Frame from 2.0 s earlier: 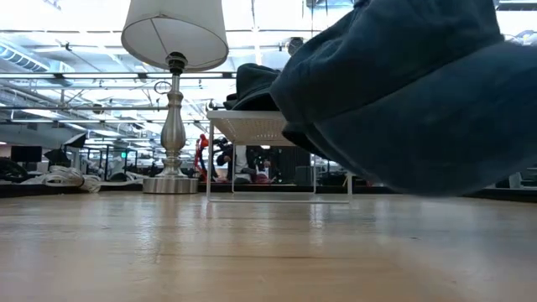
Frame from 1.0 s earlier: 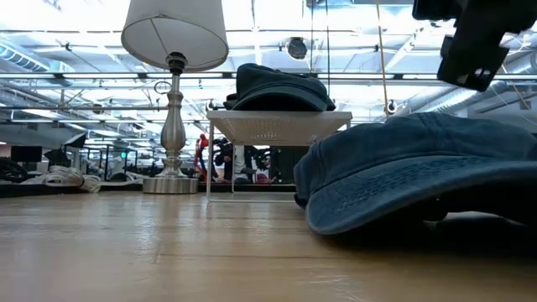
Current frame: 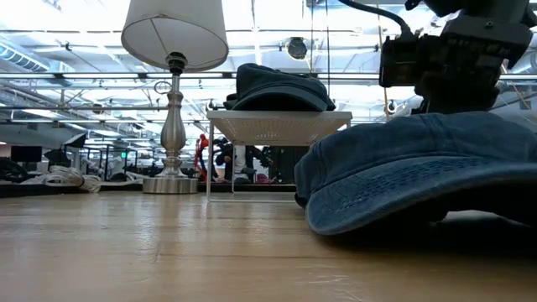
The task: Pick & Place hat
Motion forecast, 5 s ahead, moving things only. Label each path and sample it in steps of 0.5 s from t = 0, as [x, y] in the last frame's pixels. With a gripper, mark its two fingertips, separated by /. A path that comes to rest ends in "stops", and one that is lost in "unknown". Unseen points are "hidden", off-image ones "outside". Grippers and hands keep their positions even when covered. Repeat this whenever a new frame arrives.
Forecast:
blue denim cap: [436, 169] [412, 111] [387, 53] [363, 6] [347, 5] hidden hidden hidden hidden hidden hidden
blue denim cap: [432, 185] [427, 184] [422, 184] stops
robot's right gripper: [422, 156]/[417, 164] [402, 86]/[401, 90] outside outside outside outside outside outside outside outside outside

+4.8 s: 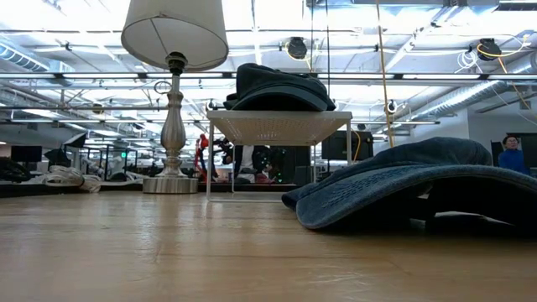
blue denim cap: hidden hidden hidden [248, 0] [249, 0] [254, 2] [265, 7] [276, 12] [282, 36] [284, 60] [282, 78]
robot's right gripper: outside outside outside outside outside outside outside outside outside [283, 20]/[282, 22] [275, 64]/[274, 65]

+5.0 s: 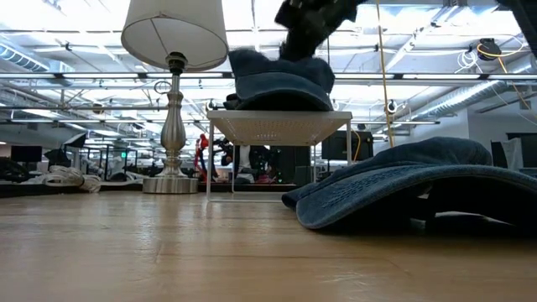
robot's left gripper: outside outside outside outside outside outside outside outside outside [340, 78]/[361, 95] [358, 136]/[364, 171]
robot's right gripper: [275, 64]/[274, 65] [274, 84]/[272, 84] [277, 76]/[272, 80] [275, 42]/[275, 48] outside/[287, 11] outside outside outside outside outside outside

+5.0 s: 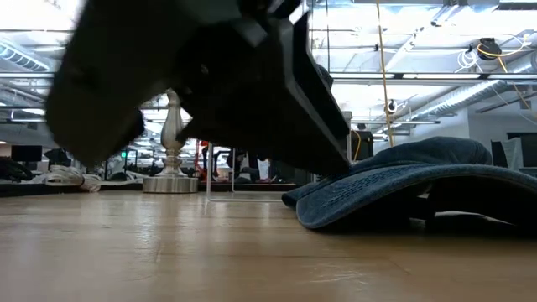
blue denim cap: [418, 184] [418, 184] [426, 182] [428, 183] [426, 184] [426, 184] [428, 183] [433, 182] [438, 181] [452, 159] [446, 117]
robot's left gripper: [358, 136]/[364, 171] [373, 171]/[369, 210] [379, 193]/[384, 231] [358, 166]/[380, 192] [358, 167]/[382, 191] [358, 164]/[378, 189] [371, 178]/[390, 211] [362, 165]/[385, 192] [361, 172]/[384, 195] [382, 173]/[383, 175] [406, 38]/[407, 40]

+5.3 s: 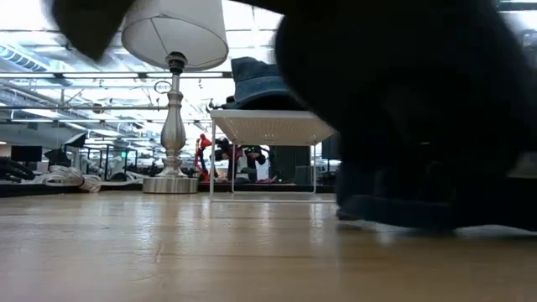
blue denim cap: [411, 105] [352, 8] hidden hidden hidden hidden hidden hidden hidden hidden hidden
robot's left gripper: [336, 29]/[336, 31] outside outside outside outside outside outside outside outside outside outside

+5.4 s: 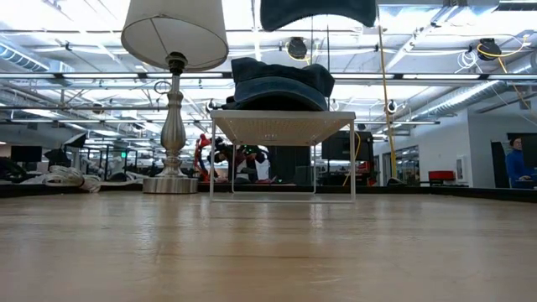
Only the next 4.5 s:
blue denim cap: [317, 0] [282, 3] [270, 4] [270, 4] [267, 0] [268, 0] [277, 0] [285, 0] [284, 19] [281, 43]
robot's left gripper: outside outside [163, 27]/[150, 6] [162, 44]/[150, 27] [135, 31]/[119, 14] [146, 71]/[138, 57] [147, 90]/[142, 77] stops

